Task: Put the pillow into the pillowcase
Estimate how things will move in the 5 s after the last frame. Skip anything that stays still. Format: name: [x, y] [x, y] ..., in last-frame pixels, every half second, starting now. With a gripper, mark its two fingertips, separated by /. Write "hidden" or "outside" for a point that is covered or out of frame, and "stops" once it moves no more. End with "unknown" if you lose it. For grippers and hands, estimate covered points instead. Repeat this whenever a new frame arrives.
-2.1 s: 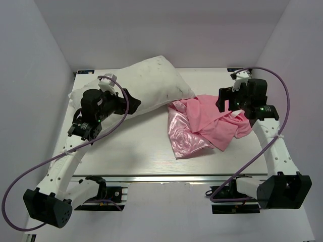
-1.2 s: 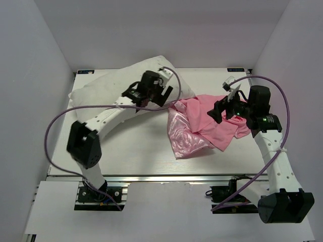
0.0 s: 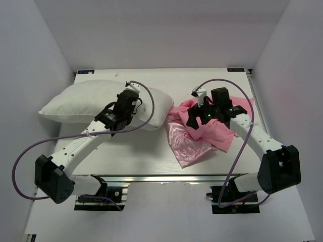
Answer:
white pillow: [107, 104] [106, 109] [106, 110] [106, 110] [106, 110] [106, 109] [105, 111] [105, 112] [105, 112] [104, 112] [106, 115]
pink satin pillowcase: [205, 127] [205, 127] [206, 118] [206, 109] [206, 104] [207, 105] [207, 105] [207, 105] [211, 106] [216, 107] [219, 113]
robot's left gripper: [123, 106]/[123, 106] [119, 117]/[119, 117] [120, 118]/[120, 118] [121, 118]/[121, 118] [121, 118]/[121, 118] [119, 117]/[119, 117] [116, 117]/[116, 117] [116, 118]/[116, 118] [115, 118]/[115, 118] [114, 115]/[114, 115] [117, 111]/[117, 111]
robot's right gripper: [187, 124]/[197, 115] [189, 132]/[196, 127] [212, 83]/[212, 83] [211, 59]/[214, 58] [205, 84]/[214, 69] [196, 150]/[197, 134] [195, 142]/[197, 126] [199, 147]/[199, 131] [197, 131]/[197, 131] [233, 134]/[233, 134] [239, 145]/[250, 131]

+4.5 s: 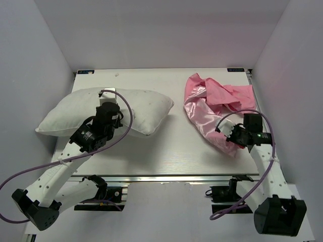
white pillow: [104, 112] [106, 115] [108, 118] [110, 124] [113, 128] [111, 129] stops
pink satin pillowcase: [217, 109] [219, 114] [222, 118] [224, 122] [221, 120] [198, 117] [204, 122] [210, 123] [212, 125] stops
robot's left gripper: [114, 115]/[114, 115] [117, 111]/[117, 111] [118, 110]/[119, 110] [117, 111]/[118, 110] [116, 110]/[118, 110] [113, 104]/[116, 104] [122, 103]/[125, 102] [162, 89]/[174, 94] [197, 100]/[204, 109] [205, 101]/[208, 113] [213, 114]/[213, 121]
robot's right gripper: [237, 138]/[237, 138] [236, 141]/[247, 128] [203, 109]/[216, 101] [205, 96]/[218, 92] [209, 89]/[209, 89] [188, 97]/[188, 97] [232, 134]/[232, 134] [232, 129]/[232, 129] [226, 136]/[226, 136] [224, 139]/[224, 139] [222, 138]/[222, 138]

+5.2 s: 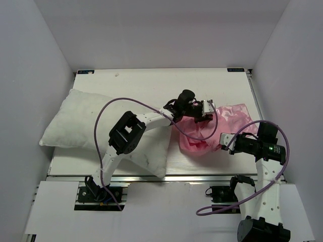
pink satin pillowcase: [211, 127] [210, 126] [217, 118] [210, 106] [202, 99] [193, 110] [191, 130] [191, 130] [191, 130] [190, 129] [196, 122]
robot's left gripper: [213, 117]/[213, 118] [206, 121]/[206, 121] [216, 133]/[216, 133] [227, 116]/[227, 116] [238, 89]/[238, 89] [186, 81]/[186, 81] [146, 93]/[156, 97] [177, 92]/[187, 101] [180, 100]/[186, 106] [174, 105]/[174, 105] [168, 93]/[168, 93]
robot's right gripper: [222, 137]/[222, 137] [229, 123]/[229, 123] [218, 92]/[218, 92] [187, 69]/[188, 68] [185, 45]/[186, 43] [177, 76]/[183, 66] [206, 84]/[216, 74] [217, 130]/[223, 119] [214, 126]/[220, 114] [207, 128]/[211, 119] [223, 101]/[223, 101]

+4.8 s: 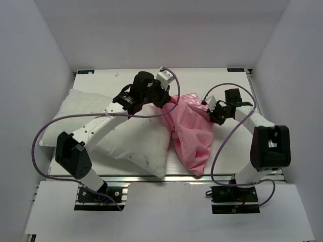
white pillow: [111, 131] [111, 131] [111, 131] [111, 131] [111, 131] [111, 131] [111, 131] [111, 130] [109, 127] [106, 124] [107, 116]
pink satin pillowcase: [190, 128] [203, 113] [215, 98] [217, 93] [211, 100] [204, 107] [201, 111] [201, 111] [199, 112] [195, 113] [194, 115]
robot's left gripper: [170, 98]/[170, 98] [174, 81]/[174, 81] [178, 57]/[178, 57] [180, 56]/[180, 56] [181, 78]/[181, 78] [155, 80]/[162, 80] [143, 67]/[158, 71] [142, 110]/[153, 121] [143, 119]/[143, 119] [123, 105]/[123, 105] [119, 92]/[119, 92]
robot's right gripper: [212, 120]/[212, 120] [237, 80]/[237, 80] [269, 41]/[269, 41] [264, 36]/[264, 36] [229, 58]/[230, 58] [221, 70]/[234, 62] [188, 97]/[199, 90] [190, 97]/[202, 91] [190, 102]/[201, 96] [183, 104]/[193, 99] [158, 120]/[163, 115]

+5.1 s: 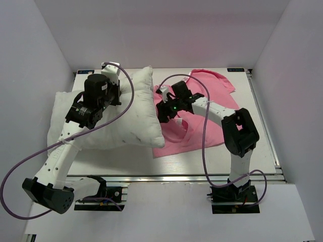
white pillow: [107, 114] [108, 117] [107, 119] [106, 121] [106, 121] [106, 123] [108, 125] [117, 121] [126, 118] stops
robot's left gripper: [119, 92]/[119, 92] [123, 92]/[123, 92] [125, 97]/[125, 97] [126, 100]/[126, 100] [127, 101]/[127, 101] [131, 102]/[131, 102] [139, 108]/[139, 108] [145, 105]/[145, 105] [159, 95]/[159, 95] [159, 105]/[159, 105] [163, 98]/[163, 98]
robot's right gripper: [158, 121]/[163, 116] [178, 95]/[185, 91] [175, 107]/[181, 103] [172, 106]/[178, 101] [175, 107]/[176, 106] [176, 101]/[176, 101] [176, 93]/[176, 93] [177, 92]/[177, 92] [177, 100]/[177, 100] [179, 96]/[179, 96] [180, 100]/[180, 100]

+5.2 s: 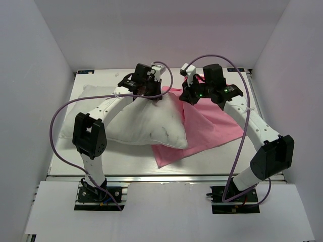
white pillow: [124, 115] [122, 109] [121, 106] [120, 106] [120, 106] [119, 104] [115, 102] [112, 99] stops
pink satin pillowcase: [197, 118] [195, 116] [194, 113] [193, 112] [193, 112] [192, 111] [190, 108] [189, 105] stops
robot's left gripper: [161, 97]/[161, 97] [160, 88]/[160, 88] [153, 84]/[153, 84] [149, 83]/[160, 83] [121, 78]/[137, 79] [157, 126]/[169, 137] [153, 118]/[161, 126] [149, 104]/[149, 104] [145, 104]/[145, 104] [146, 104]/[146, 104] [146, 102]/[146, 102]
robot's right gripper: [179, 98]/[179, 98] [180, 101]/[180, 101] [175, 98]/[175, 98] [170, 100]/[170, 100] [161, 105]/[167, 98] [201, 95]/[212, 86] [197, 123]/[206, 115] [187, 124]/[195, 118] [172, 118]/[180, 115] [170, 109]/[180, 107] [171, 105]/[173, 104]

